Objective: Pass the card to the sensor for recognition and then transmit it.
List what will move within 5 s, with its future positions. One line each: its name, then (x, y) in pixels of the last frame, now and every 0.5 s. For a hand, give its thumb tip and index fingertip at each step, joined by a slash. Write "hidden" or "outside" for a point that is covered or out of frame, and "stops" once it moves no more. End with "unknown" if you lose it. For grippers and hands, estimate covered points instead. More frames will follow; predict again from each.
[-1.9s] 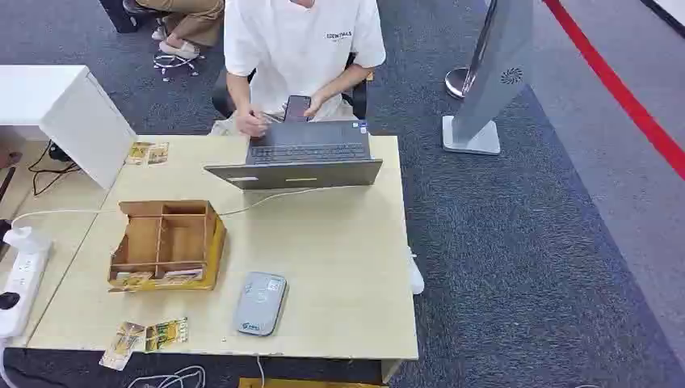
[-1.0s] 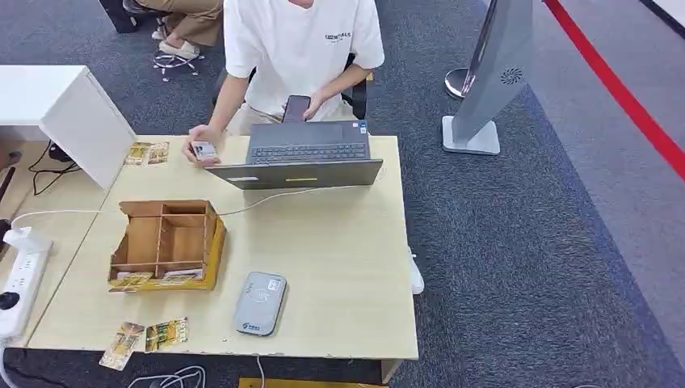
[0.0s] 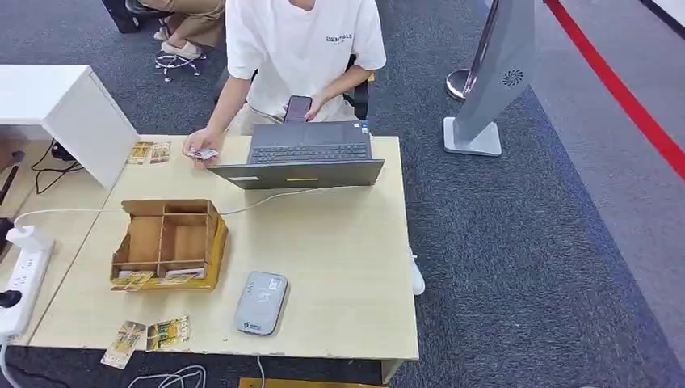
white ID card: (202, 153) (149, 151) (95, 149) (81, 141) (91, 135) (136, 170) (205, 229) (216, 232) (189, 196) (166, 164) (164, 146)
robot hand: outside outside (82, 161)/(32, 86) (82, 149)/(61, 113) (93, 138)/(91, 129) (143, 172)/(141, 163) (213, 232)/(215, 222) (225, 234)/(227, 224) (198, 198)/(199, 188) (174, 167)/(173, 152) (164, 159)/(156, 121)
human hand on the left: (194, 149)/(188, 154) (143, 143)/(135, 146) (93, 136)/(82, 137) (78, 129)/(66, 128) (176, 55)/(169, 51) outside outside outside outside outside outside

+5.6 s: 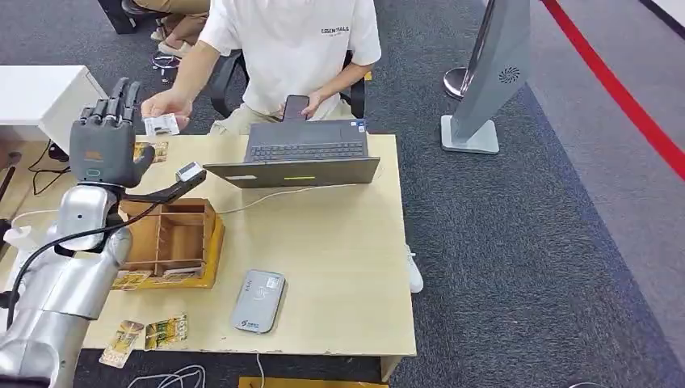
white ID card: (161, 125) (179, 148) (195, 159) (204, 154) (207, 154) stops
robot hand: (151, 149)/(136, 83) (166, 196)/(155, 135) (178, 250)/(173, 195) (181, 300)/(185, 249) (174, 296)/(178, 243) (168, 291)/(171, 237) (167, 285)/(170, 230) (172, 285)/(173, 230) (175, 287)/(176, 231) (175, 286)/(176, 237) (173, 275)/(172, 259)
human hand on the left: (153, 115)/(143, 116) (173, 139)/(163, 139) (187, 154)/(178, 155) (191, 154)/(186, 160) (196, 153)/(194, 160) (201, 153)/(202, 160) (206, 151)/(206, 160) (209, 152)/(205, 160) stops

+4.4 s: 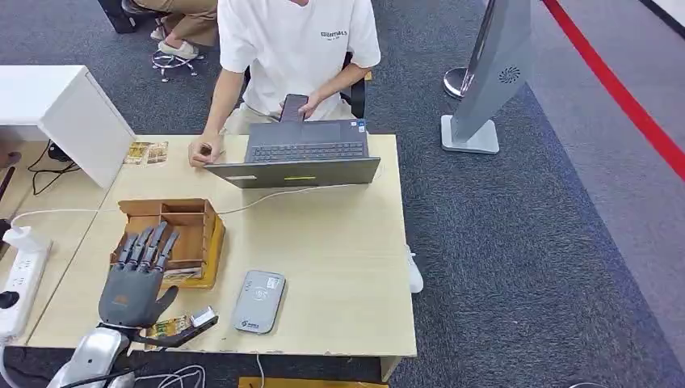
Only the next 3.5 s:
yellow printed ticket card: (180, 277) (180, 271) (187, 260) (191, 222) (184, 148) (176, 107) (174, 114) (181, 118)
robot hand: (175, 288)/(177, 233) (173, 278)/(173, 255) (181, 265)/(180, 255) (186, 227)/(186, 217) (177, 153)/(176, 141) (169, 111)/(167, 99) (166, 118)/(164, 108) (170, 123)/(167, 114)
human hand on the left: (213, 154)/(205, 161) (212, 154)/(205, 162) (215, 155)/(207, 162) (219, 155)/(208, 162) (222, 155)/(207, 162) (214, 147)/(195, 155) (196, 127)/(177, 136) (190, 115)/(175, 121)

